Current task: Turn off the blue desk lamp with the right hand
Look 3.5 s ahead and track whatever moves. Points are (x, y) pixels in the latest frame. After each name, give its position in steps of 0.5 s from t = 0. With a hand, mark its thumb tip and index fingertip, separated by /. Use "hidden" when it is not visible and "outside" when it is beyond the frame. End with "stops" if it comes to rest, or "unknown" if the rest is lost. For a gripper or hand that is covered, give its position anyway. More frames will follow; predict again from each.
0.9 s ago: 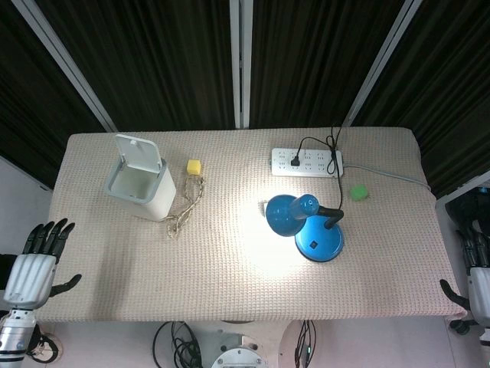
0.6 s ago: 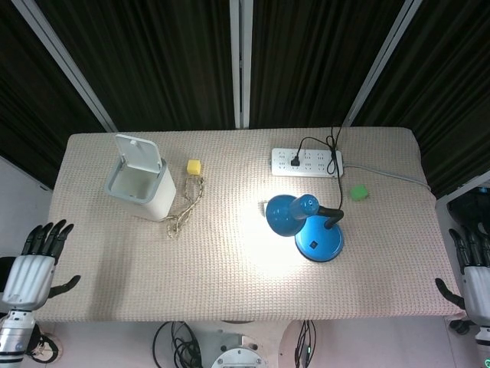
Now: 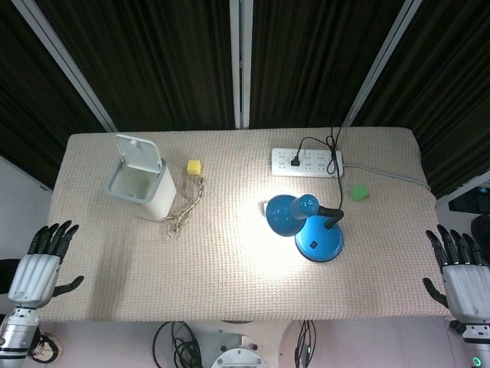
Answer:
left robot hand: (83, 278)/(77, 226) (80, 278)/(74, 227) (80, 281)/(73, 228) (76, 281)/(68, 229) (75, 278)/(66, 227) stops
right robot hand: (426, 280)/(428, 232) (409, 281)/(406, 233) (379, 294)/(367, 241) (349, 297)/(335, 247) (332, 292)/(316, 243) (328, 293)/(313, 244) (329, 292)/(312, 245) (331, 288)/(317, 238)

